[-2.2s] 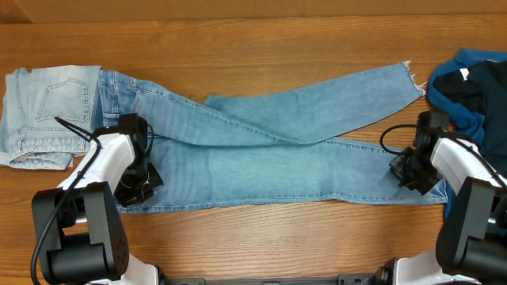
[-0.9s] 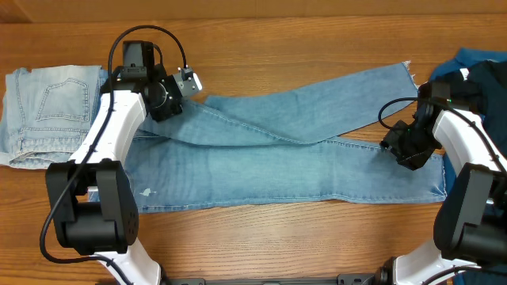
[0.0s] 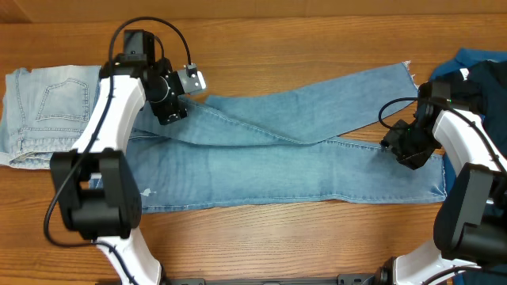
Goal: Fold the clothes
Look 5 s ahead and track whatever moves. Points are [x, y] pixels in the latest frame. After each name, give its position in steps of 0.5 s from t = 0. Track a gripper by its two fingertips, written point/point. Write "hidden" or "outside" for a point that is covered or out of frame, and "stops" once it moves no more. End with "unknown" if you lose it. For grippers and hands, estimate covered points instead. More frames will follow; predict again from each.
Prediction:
blue jeans with frayed hems: [260, 147] [258, 146] [252, 137] [250, 135] [249, 133] [249, 131] [249, 131] [249, 131] [249, 130] [250, 123] [250, 121]
robot's left gripper: [171, 80]/[184, 113] [173, 90]/[173, 90] [171, 57]/[171, 57] [171, 57]/[171, 57] [164, 48]/[164, 48] [164, 50]/[164, 50] [163, 51]/[163, 51] [163, 52]/[163, 52] [162, 51]/[163, 51] [161, 43]/[161, 43] [159, 44]/[159, 44]
robot's right gripper: [383, 149]/[399, 162] [384, 148]/[401, 161] [384, 147]/[401, 160] [385, 122]/[398, 137] [368, 107]/[373, 125] [366, 98]/[370, 117] [378, 95]/[379, 108] [379, 102]/[379, 104] [398, 90]/[398, 90] [412, 83]/[412, 83] [410, 80]/[410, 80]

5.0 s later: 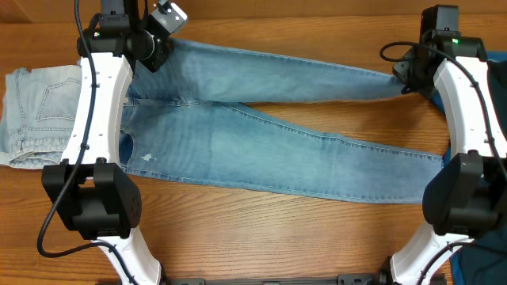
robot's left gripper: [159, 44]/[159, 44] [162, 41]/[163, 41] [136, 12]/[168, 28] [159, 53]/[161, 54] [175, 81]/[175, 81] [163, 92]/[163, 92] [162, 92]/[162, 92] [162, 92]/[162, 92] [159, 87]/[159, 87] [108, 94]/[129, 92] [130, 100]/[139, 99]
robot's right gripper: [410, 80]/[410, 80] [400, 65]/[400, 65] [376, 30]/[406, 45] [386, 60]/[386, 60] [386, 66]/[386, 66] [388, 87]/[388, 87] [388, 80]/[388, 80] [392, 89]/[392, 89] [406, 92]/[407, 92] [386, 87]/[400, 92] [386, 90]/[399, 96]

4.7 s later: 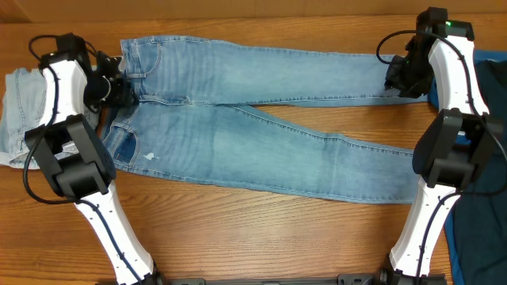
blue jeans with frayed hems: [255, 119] [255, 119] [248, 115] stops
robot's left gripper: [121, 103]/[138, 102] [135, 101]/[136, 101] [114, 88]/[114, 88] [108, 96]/[109, 96] [83, 99]/[116, 92] [87, 81]/[106, 75] [126, 64]/[164, 59] [143, 133]/[180, 123] [145, 128]/[181, 117] [145, 127]/[181, 116] [127, 142]/[158, 124]
robot's right gripper: [386, 89]/[399, 95] [386, 90]/[399, 96] [386, 90]/[399, 96] [404, 104]/[412, 108] [406, 106]/[416, 110] [421, 111]/[434, 119] [428, 84]/[456, 101] [399, 151]/[419, 170] [400, 172]/[413, 195] [405, 178]/[408, 184] [406, 177]/[407, 180]

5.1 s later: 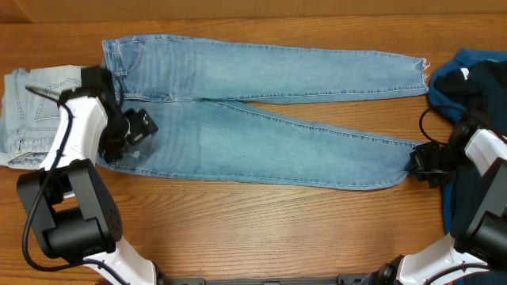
blue jeans with frayed hems: [245, 113] [245, 113] [245, 115] [245, 121] [248, 119] [246, 101] [246, 91] stops
robot's left gripper: [124, 154]/[153, 133] [107, 176]/[134, 152] [126, 162]/[127, 161] [124, 178]/[124, 177] [111, 164]/[112, 163] [108, 124]/[108, 123] [119, 85]/[120, 85] [121, 76]/[122, 76] [122, 77]/[122, 77] [123, 79]/[123, 79] [120, 82]/[122, 79]
robot's right gripper: [407, 172]/[408, 175] [407, 169]/[408, 173] [408, 171]/[408, 171] [419, 180]/[419, 180] [439, 149]/[439, 149] [435, 116]/[435, 116] [432, 91]/[432, 91] [427, 96]/[427, 96] [439, 89]/[439, 89] [422, 94]/[422, 94] [407, 41]/[415, 65]

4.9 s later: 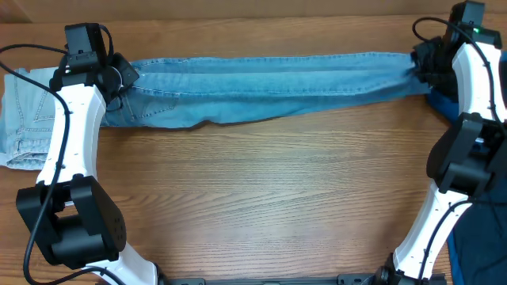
robot's left gripper: [121, 81]/[122, 79] [110, 81]/[120, 74] [120, 74]/[120, 74] [161, 94]/[161, 94] [165, 105]/[165, 105] stops
robot's right gripper: [412, 58]/[417, 72] [393, 43]/[414, 70] [384, 74]/[413, 93] [361, 87]/[361, 87] [286, 86]/[286, 86] [292, 83]/[292, 82] [301, 89]/[301, 89] [306, 83]/[306, 83] [323, 60]/[324, 60] [329, 74]/[329, 74] [325, 86]/[325, 86]

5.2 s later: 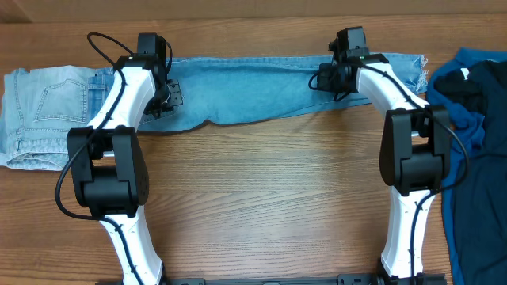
robot's left gripper: [166, 106]/[166, 106] [166, 106]/[166, 106] [163, 105]/[168, 104] [160, 103]/[170, 101] [156, 100]/[175, 96] [147, 101]/[166, 98] [136, 102]/[156, 98] stops
robot's right gripper: [324, 83]/[324, 83] [350, 42]/[353, 42] [385, 57]/[394, 60] [372, 57]/[372, 57] [370, 56]/[379, 58] [419, 80]/[430, 85] [409, 82]/[419, 88] [412, 85]/[425, 92] [410, 80]/[426, 88] [412, 78]/[416, 80] [410, 76]/[418, 80]

